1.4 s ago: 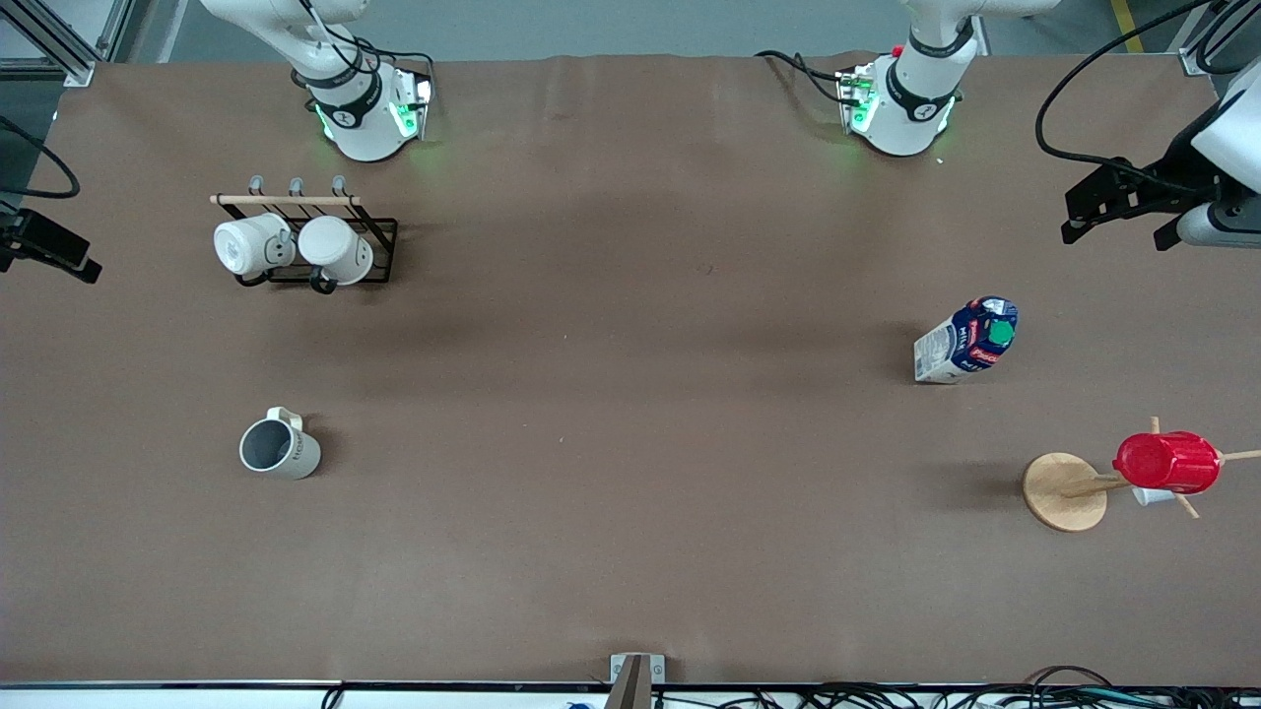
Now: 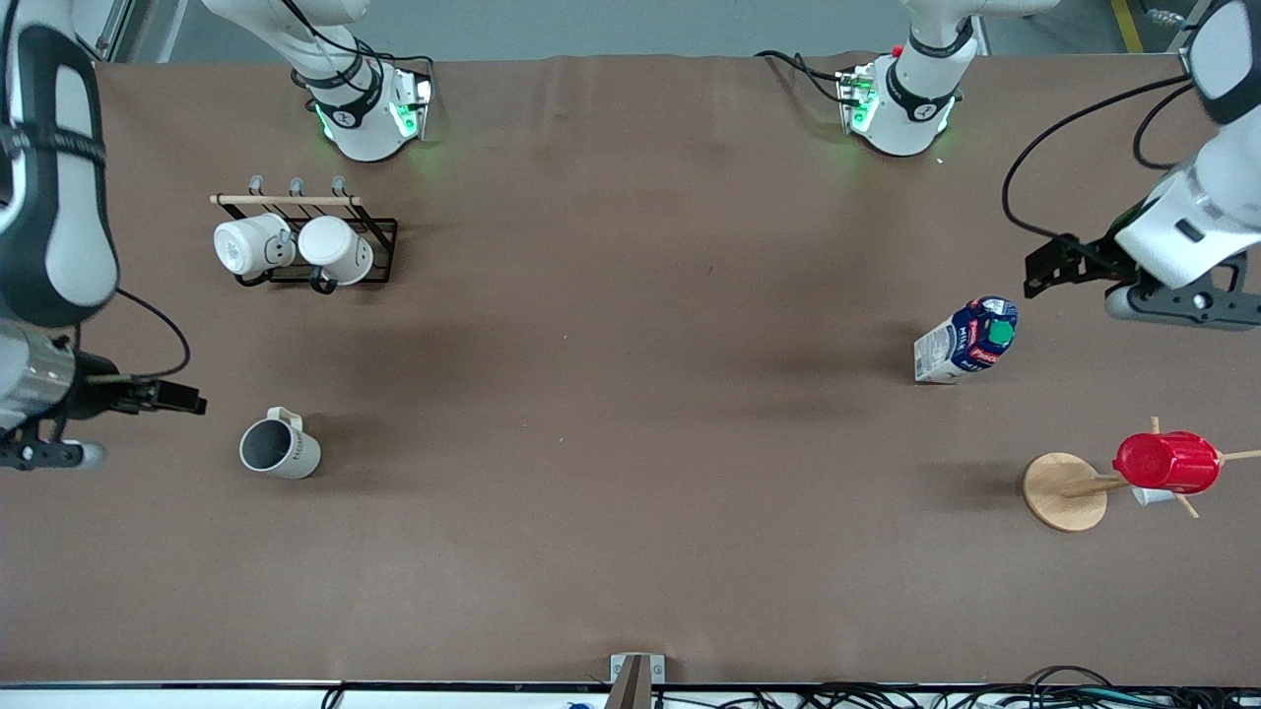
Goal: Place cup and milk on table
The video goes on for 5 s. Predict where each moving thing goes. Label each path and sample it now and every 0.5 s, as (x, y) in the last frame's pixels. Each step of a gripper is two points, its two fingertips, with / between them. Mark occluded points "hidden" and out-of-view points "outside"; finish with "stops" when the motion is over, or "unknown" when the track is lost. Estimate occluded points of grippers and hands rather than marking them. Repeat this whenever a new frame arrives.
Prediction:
gray mug: (280, 445) (280, 445) (280, 445) (280, 445) (286, 438) (366, 420) (515, 398) (592, 383) (613, 378) stops
blue and white milk carton: (965, 341) (965, 341) (965, 341) (965, 341) (965, 341) (978, 344) (988, 345) (968, 346) (863, 347) (796, 351) (742, 356)
robot's left gripper: (1029, 293)/(1103, 301) (996, 322)/(1060, 327) (976, 329)/(1034, 331) (965, 341)/(1021, 343) (963, 344)/(1014, 346) (974, 344)/(993, 345) (987, 346)/(993, 346) (983, 342)/(988, 342) (863, 342)/(869, 343) (733, 340)/(738, 340) (690, 361)/(693, 362)
robot's right gripper: (140, 407)/(201, 407) (189, 442)/(244, 438) (214, 444)/(267, 440) (239, 444)/(272, 442) (257, 443)/(260, 443) (330, 417)/(333, 418) (492, 389)/(495, 391) (587, 366)/(589, 367) (595, 365)/(597, 366) (584, 355)/(614, 374) (463, 345)/(515, 379)

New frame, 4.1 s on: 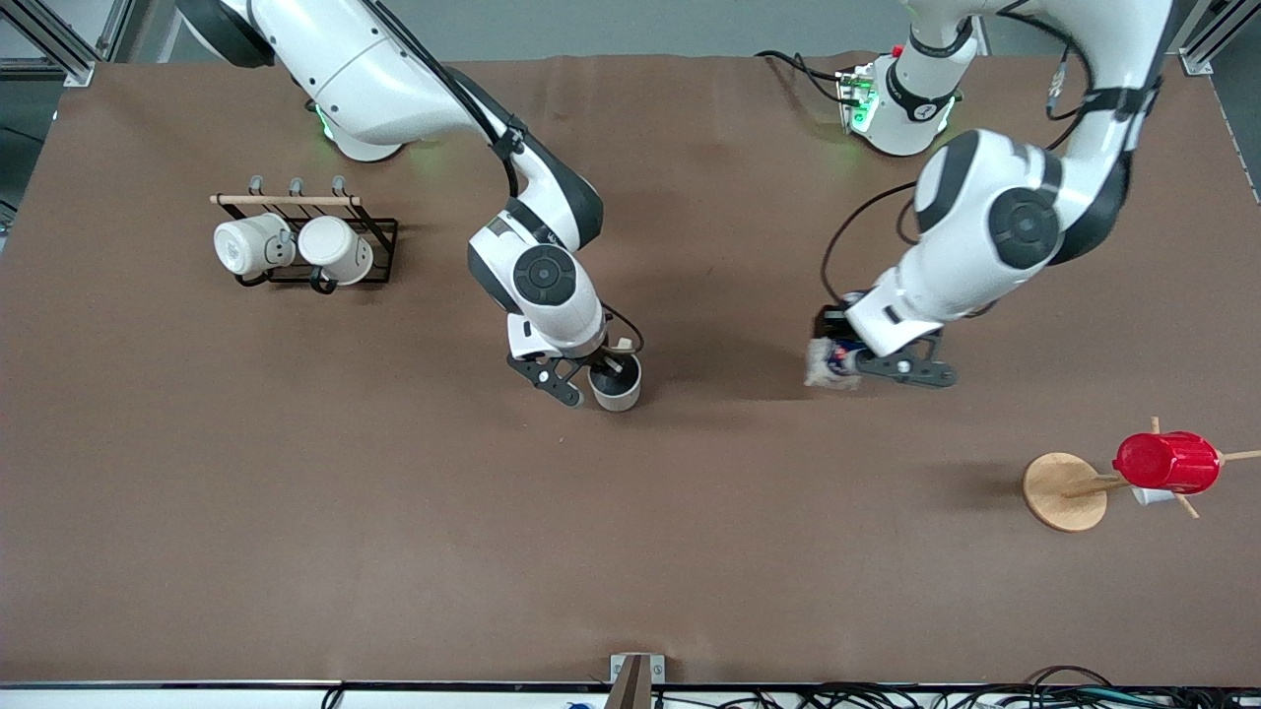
blue and white milk carton: (839, 347) (786, 352) (733, 357) (682, 362) (679, 362) (676, 363) (669, 368) stops
robot's left gripper: (837, 344)/(842, 345) (719, 342)/(724, 342) (687, 363)/(690, 363) (672, 364)/(675, 364) (670, 365)/(672, 365) (668, 365)/(671, 366) (660, 371)/(662, 371) (647, 371)/(670, 374) (638, 367)/(694, 376) (757, 337)/(825, 342) (953, 338)/(1029, 341)
robot's right gripper: (595, 364)/(598, 366) (579, 351)/(614, 374) (419, 344)/(474, 377) (159, 344)/(231, 365) (71, 302)/(151, 316) (83, 290)/(159, 303) (85, 285)/(165, 292) (36, 289)/(124, 284) (34, 288)/(120, 287) (40, 285)/(124, 289) (51, 284)/(133, 288)

